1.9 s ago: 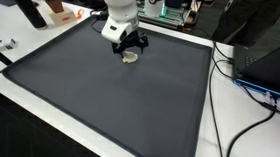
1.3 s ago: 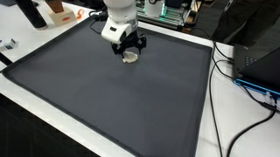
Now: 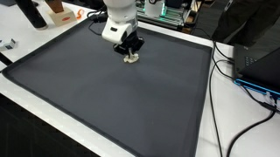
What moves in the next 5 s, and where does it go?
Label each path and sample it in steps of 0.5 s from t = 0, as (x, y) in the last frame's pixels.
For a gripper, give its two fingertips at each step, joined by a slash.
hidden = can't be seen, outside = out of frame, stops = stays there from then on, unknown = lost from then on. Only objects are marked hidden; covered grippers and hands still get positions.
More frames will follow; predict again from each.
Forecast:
gripper: (130, 57)/(132, 56) (127, 58)/(134, 56) (123, 58)/(139, 53) (122, 57)/(139, 52) (117, 50)/(137, 46) (114, 35)/(136, 32) (116, 29)/(135, 25) (117, 33)/(130, 30) (118, 35)/(124, 35) (125, 37)/(125, 40) (127, 38)/(123, 42)

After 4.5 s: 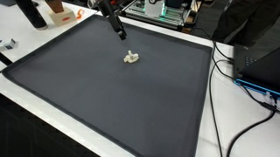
gripper: (126, 37)/(125, 40) (127, 38)/(123, 42) (127, 42)/(121, 46) (127, 45)/(120, 50) (126, 46)/(119, 52) (123, 44)/(117, 52) (119, 39)/(117, 52) (118, 38)/(122, 54) (120, 41)/(128, 59) (123, 46)/(133, 64) (126, 47)/(135, 65)

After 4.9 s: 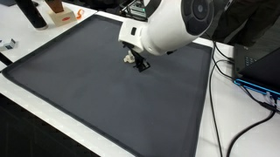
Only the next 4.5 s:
gripper: (125, 47)/(134, 65) (129, 44)/(136, 62) (131, 43)/(138, 61) (132, 44)/(140, 62) (131, 44)/(140, 61) (130, 44)/(140, 60) (130, 45)/(144, 60) (127, 36)/(143, 49) (117, 32)/(134, 42) unknown

